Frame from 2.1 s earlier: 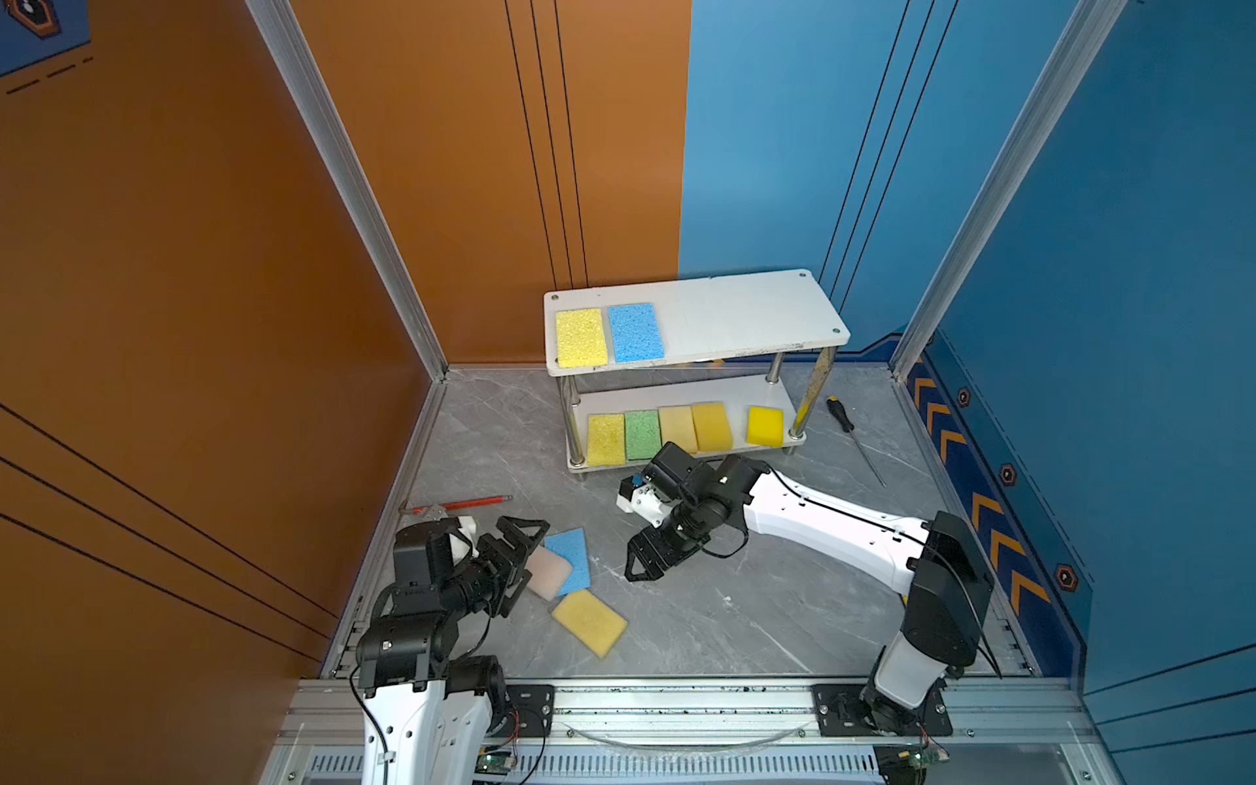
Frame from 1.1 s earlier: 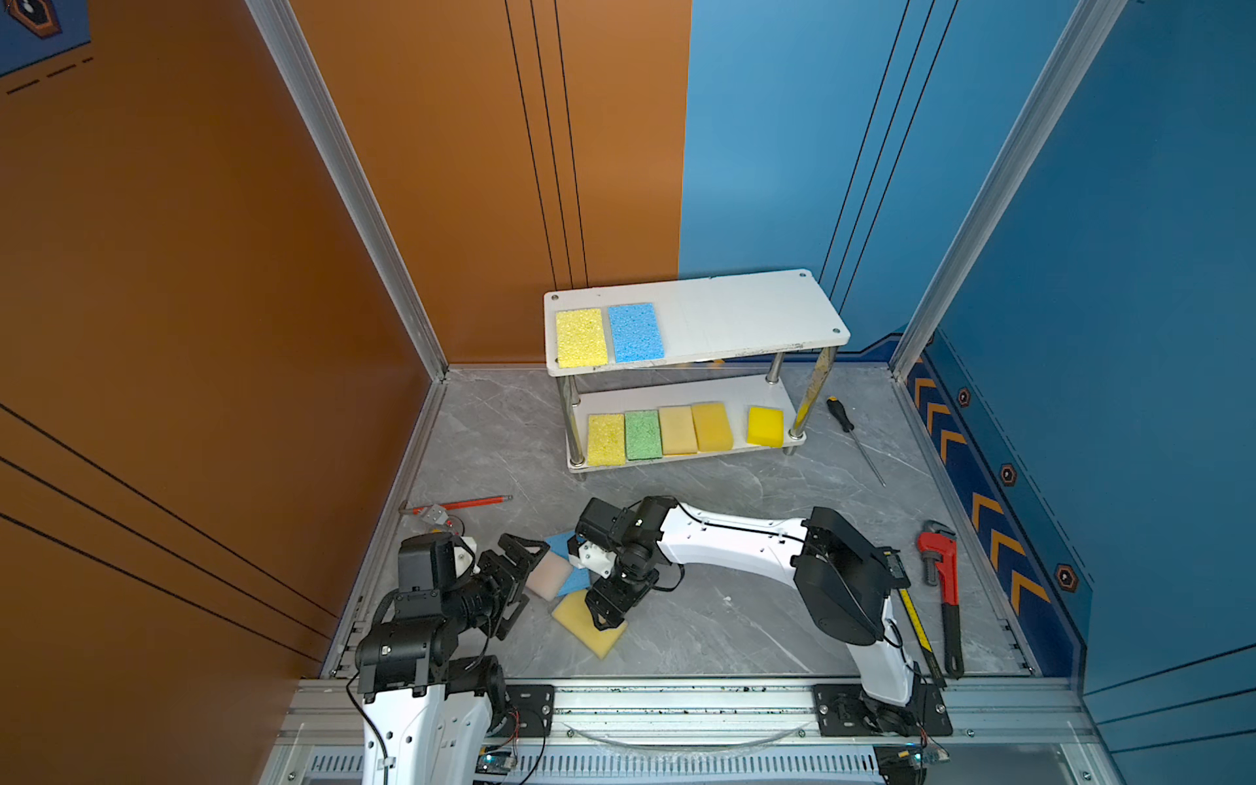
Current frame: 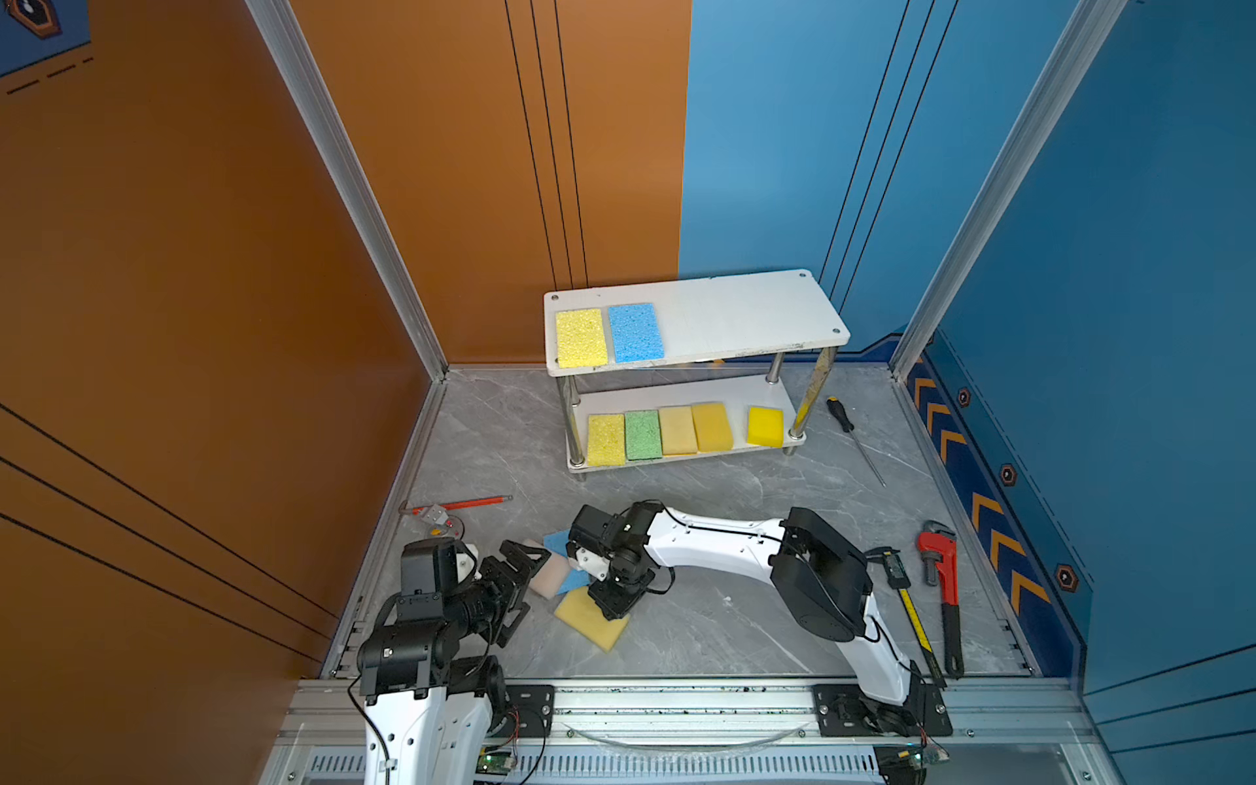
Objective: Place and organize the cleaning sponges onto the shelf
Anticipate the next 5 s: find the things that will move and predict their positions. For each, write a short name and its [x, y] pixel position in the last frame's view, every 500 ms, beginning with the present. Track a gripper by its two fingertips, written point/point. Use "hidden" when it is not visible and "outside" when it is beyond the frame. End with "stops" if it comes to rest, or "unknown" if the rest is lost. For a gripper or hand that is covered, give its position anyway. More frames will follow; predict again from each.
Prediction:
yellow sponge: [591, 618] [592, 615] [609, 608] [631, 600] [645, 557] [615, 526] [600, 533] [597, 538] [593, 521] [593, 498] [594, 492]
pale pink sponge: [542, 569] [542, 567] [550, 568] [570, 574] [599, 569] stops
blue sponge: [565, 561] [565, 561] [575, 559] [598, 565] [622, 575] stops
robot's left gripper: [528, 604]/[548, 553] [528, 605]/[549, 554] [528, 604]/[549, 554] [528, 602]/[549, 553] [533, 567]/[550, 523] [558, 554]/[580, 519] [570, 536]/[591, 512] [575, 519]/[580, 513] [573, 501]/[577, 496] [576, 473]/[579, 468] [574, 467]/[576, 463]
robot's right gripper: [608, 617]/[616, 608] [612, 612]/[613, 611] [625, 605]/[626, 604] [652, 604]/[653, 603] [669, 564]/[670, 564] [634, 528]/[635, 528] [615, 545]/[616, 545] [610, 546]/[621, 542] [609, 518]/[630, 518] [607, 503]/[625, 509] [610, 500]/[627, 508]

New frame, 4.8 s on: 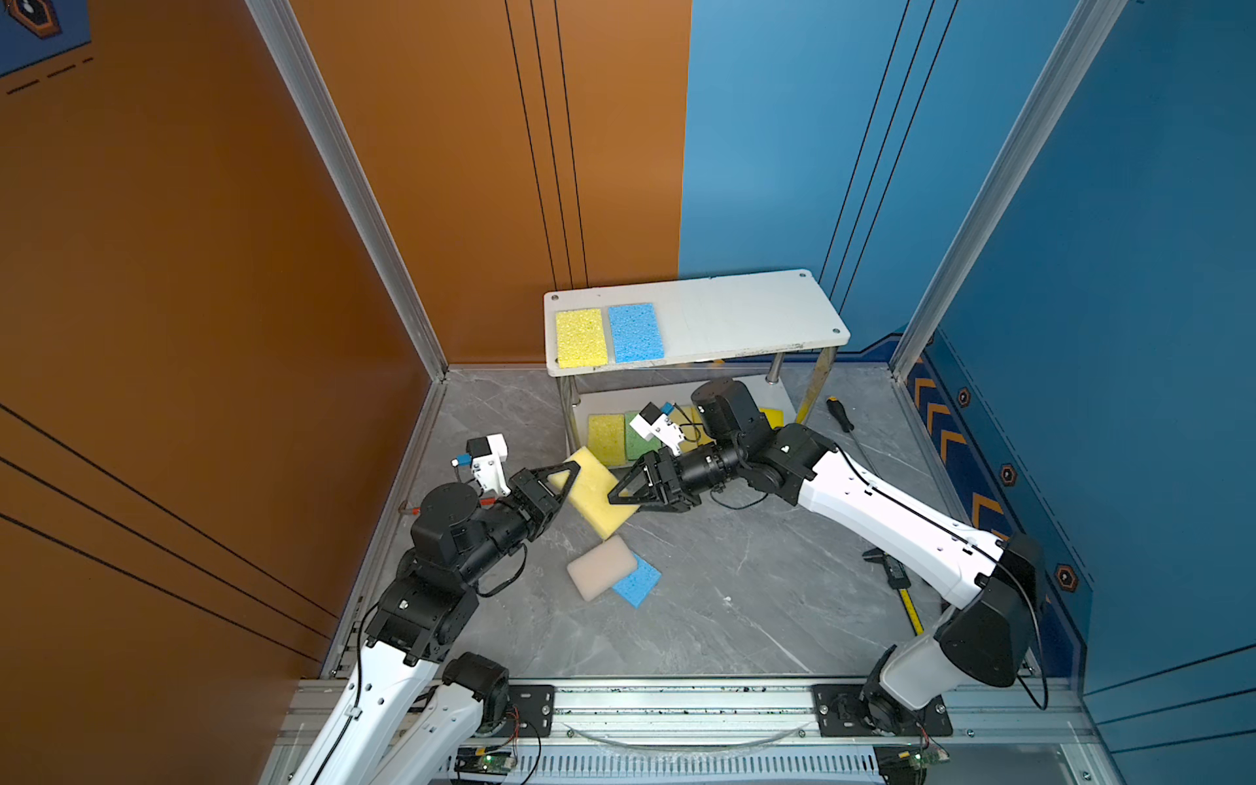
yellow sponge: [595, 493] [593, 491] [594, 485] [612, 449] [672, 358] [709, 300] [697, 309] [688, 317] stops
robot's left gripper: [575, 469]/[577, 465] [573, 467]/[575, 463] [573, 464]/[575, 460] [568, 478]/[583, 448] [556, 491]/[578, 461] [549, 506]/[576, 475] [544, 520]/[573, 488] [541, 520]/[569, 487] [538, 519]/[565, 486] stops
robot's right gripper: [610, 500]/[627, 507] [610, 502]/[626, 508] [615, 497]/[621, 500] [626, 483]/[629, 484] [706, 367]/[707, 370] [717, 317]/[720, 321] [696, 329]/[699, 333] [691, 327]/[698, 335] [686, 327]/[700, 343] [684, 334]/[708, 344] [686, 336]/[718, 343]

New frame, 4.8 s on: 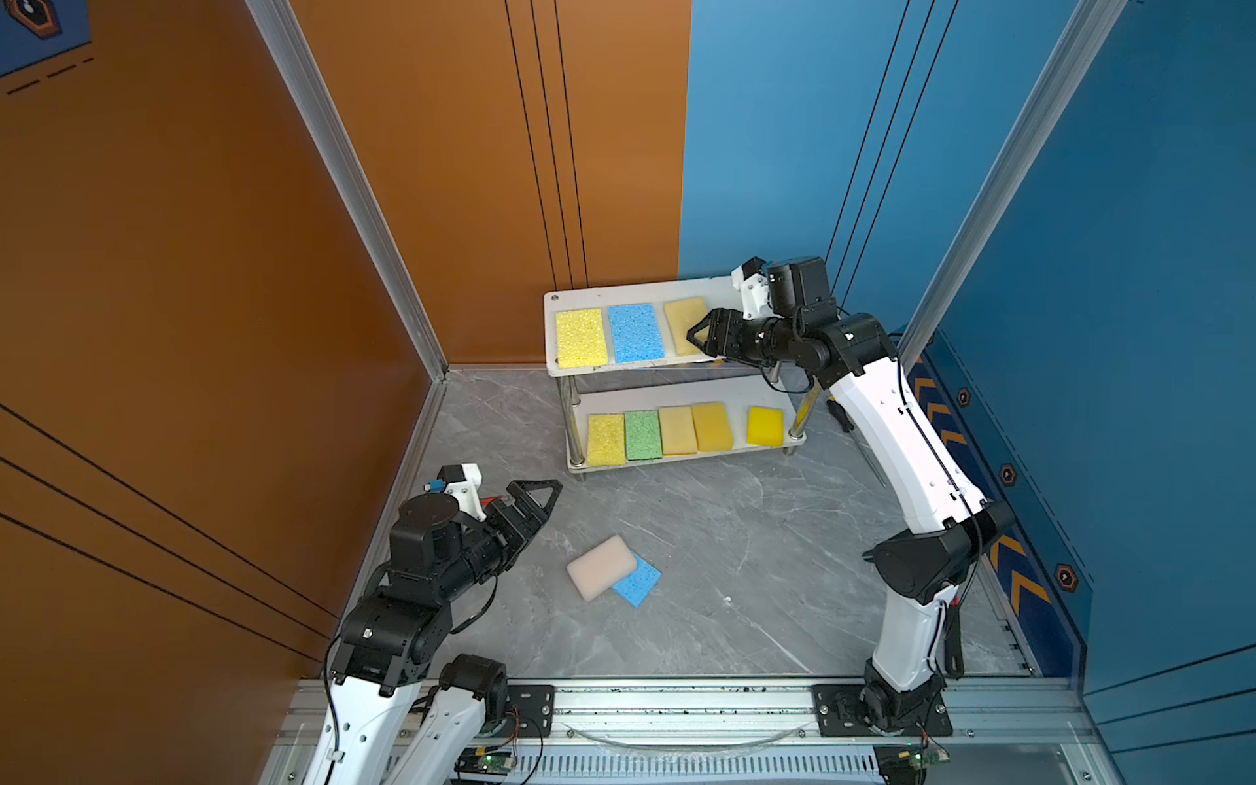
robot's left gripper: [534, 519]/[560, 484] [535, 518]/[562, 483] [544, 525]/[574, 491] [556, 573]/[592, 539] [549, 576]/[581, 539] [556, 551]/[586, 515] [573, 538]/[603, 508] [585, 556]/[610, 532] [581, 577]/[602, 553] [579, 585]/[598, 561] [571, 589]/[589, 564]
robot's right gripper: [689, 336]/[717, 344] [688, 336]/[722, 341] [722, 347]/[754, 348] [675, 565]/[708, 561] [639, 585]/[672, 588] [620, 601]/[653, 602] [606, 576]/[638, 584] [611, 554]/[641, 564] [614, 575]/[642, 580] [603, 584]/[626, 584] [610, 589]/[619, 588]

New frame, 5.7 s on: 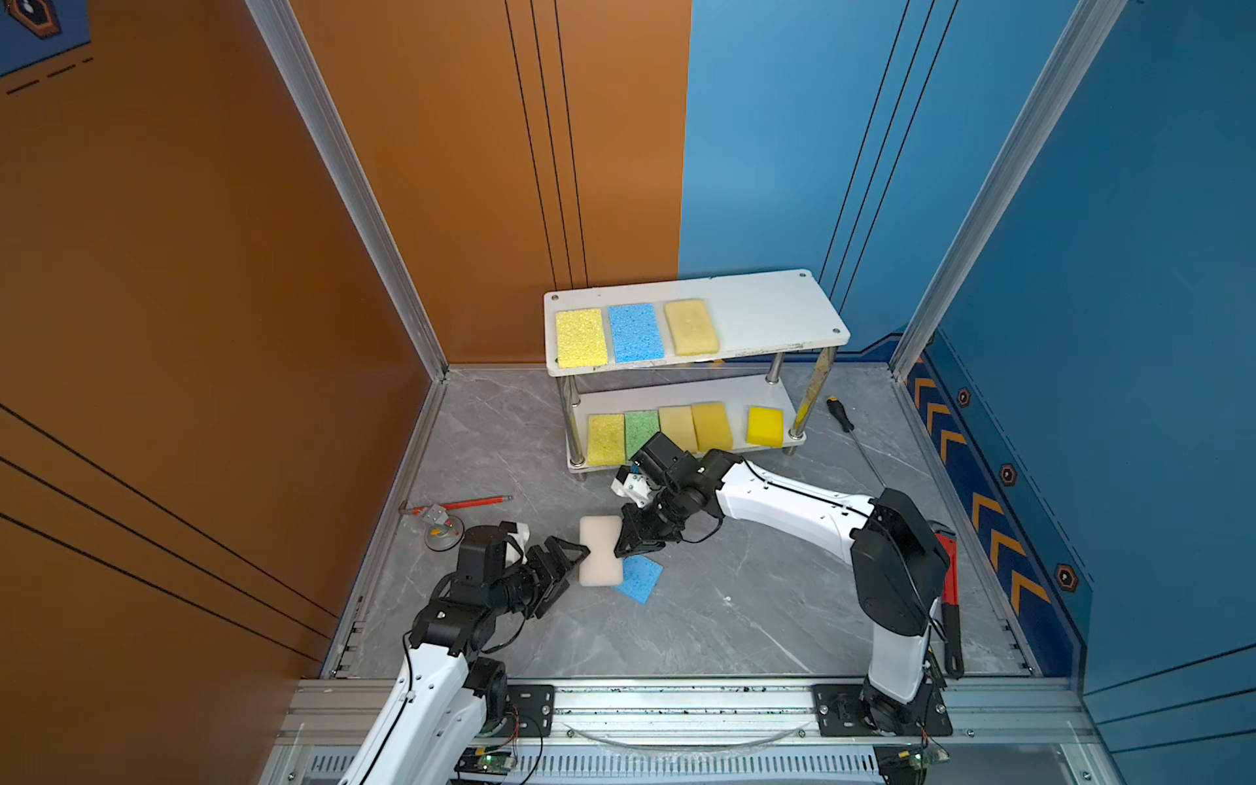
pale pink sponge: [600, 549] [592, 560] [588, 553] [584, 521] [581, 499] [583, 485] [626, 435] [708, 338] [751, 299] [753, 316] [742, 318]
robot's left gripper: [568, 582]/[588, 551] [581, 547]/[589, 530] [579, 538]/[582, 531] [571, 501]/[572, 494] [564, 475]/[564, 468] [564, 472]/[562, 462] [551, 475]/[549, 441] [548, 483]/[554, 446] [544, 500]/[553, 463] [542, 508]/[551, 471] [540, 512]/[549, 475]
robot's right gripper: [616, 555]/[619, 555] [609, 566]/[611, 566] [596, 556]/[613, 557] [609, 513]/[634, 522] [586, 510]/[606, 521] [582, 505]/[591, 511] [614, 483]/[622, 486] [728, 335]/[736, 341] [743, 335]/[752, 342] [751, 334]/[762, 343] [740, 324]/[755, 335]

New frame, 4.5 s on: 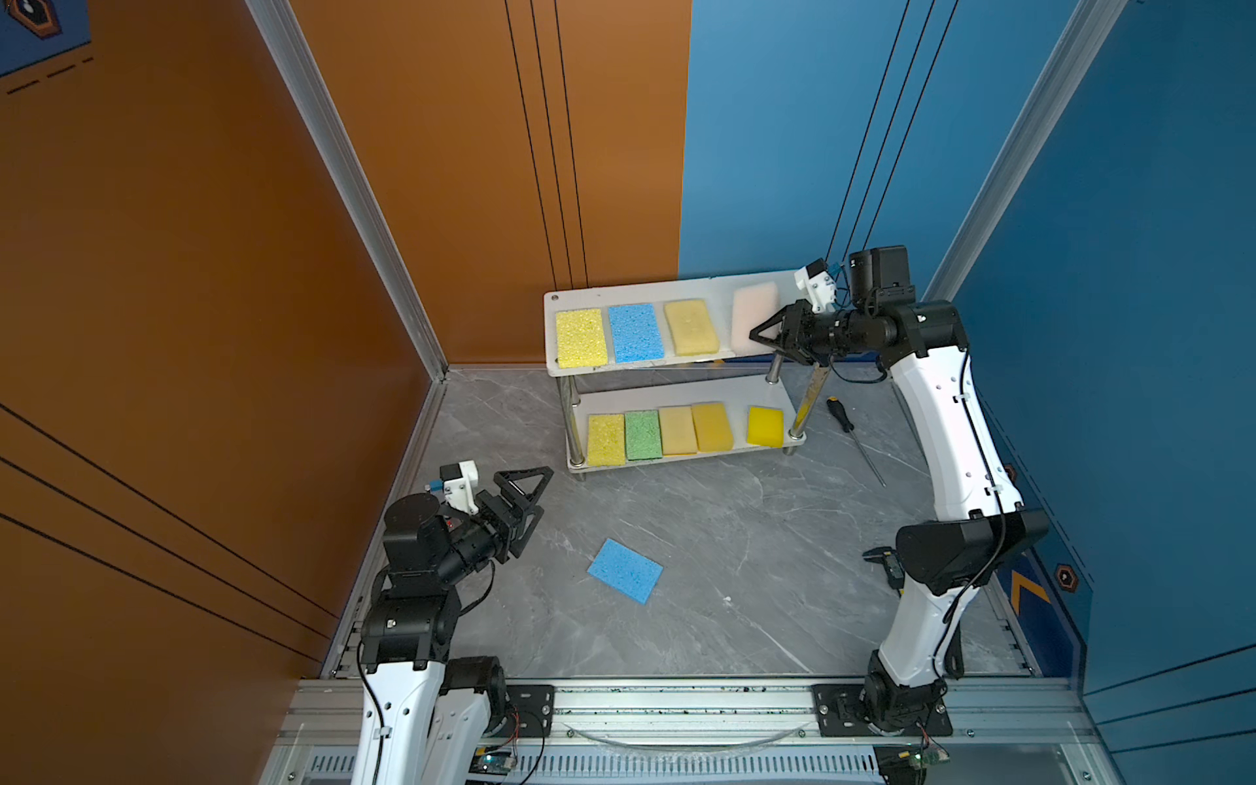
robot's left gripper: [542, 508]/[551, 471] [540, 512]/[549, 475] [539, 512]/[548, 475] [540, 512]/[549, 474] [539, 512]/[549, 473] [537, 511]/[546, 473] [537, 525]/[547, 485] [540, 541]/[552, 500] [543, 548]/[557, 506] [547, 561]/[562, 518] [550, 568]/[568, 524]
robot's right gripper: [751, 335]/[762, 343] [741, 325]/[755, 335] [746, 323]/[769, 335] [752, 320]/[780, 331] [742, 315]/[769, 327] [744, 309]/[770, 321] [786, 275]/[813, 289] [679, 355]/[704, 360] [631, 495]/[662, 485] [642, 567]/[679, 561] [638, 565]/[676, 563]

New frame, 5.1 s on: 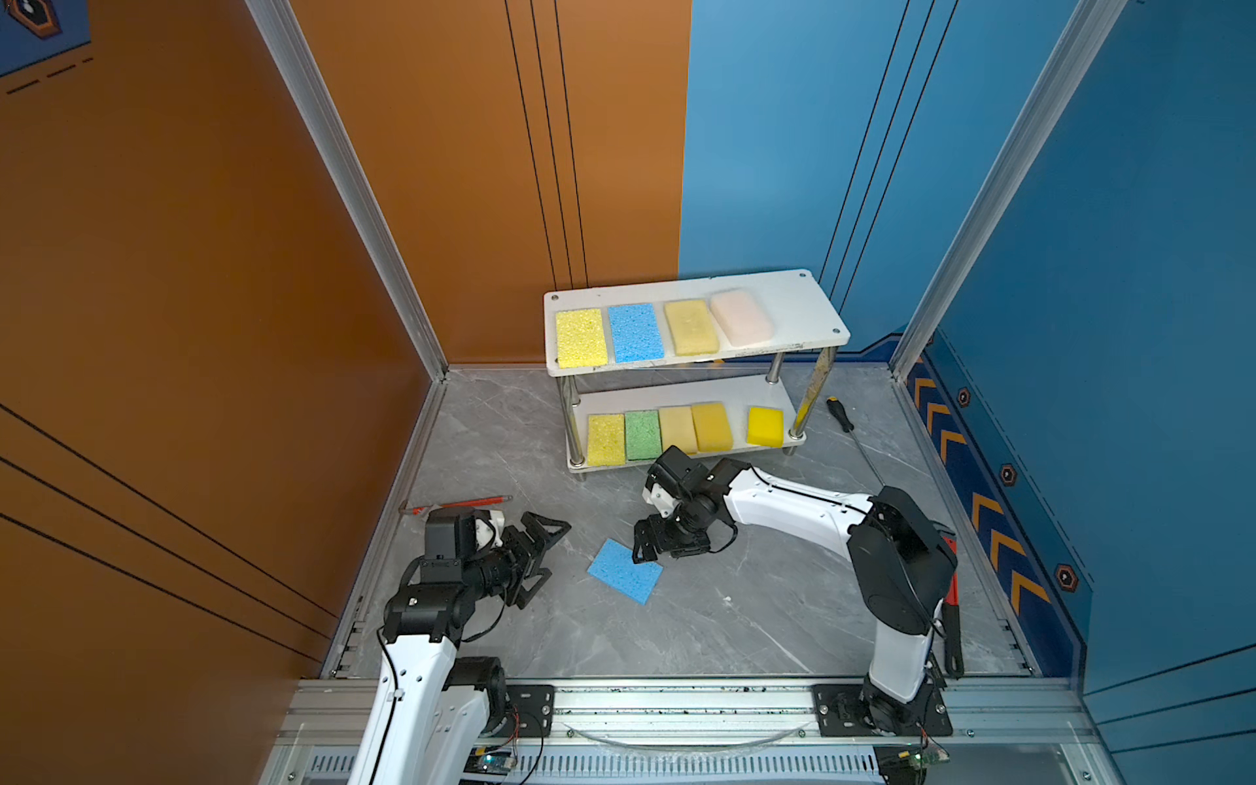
blue sponge: [626, 571] [626, 571] [623, 576] [624, 575] [629, 544] [633, 519] [631, 509] [627, 510] [626, 502] [630, 479] [634, 462]
robot's left gripper: [550, 570]/[569, 526] [551, 577]/[570, 533] [551, 579]/[570, 534] [552, 579]/[570, 534] [551, 575]/[570, 532] [557, 554]/[576, 513] [588, 515]/[609, 484] [598, 499]/[613, 483] [605, 484]/[606, 483] [613, 451]/[614, 449] [614, 441]/[615, 440]
robot's right gripper: [635, 560]/[671, 555] [621, 564]/[653, 555] [625, 582]/[648, 573] [640, 579]/[644, 576] [645, 550]/[646, 549] [654, 520]/[655, 520] [649, 520]/[650, 520] [643, 517]/[644, 517] [635, 510]/[655, 512] [643, 492]/[661, 501] [652, 471]/[665, 481]

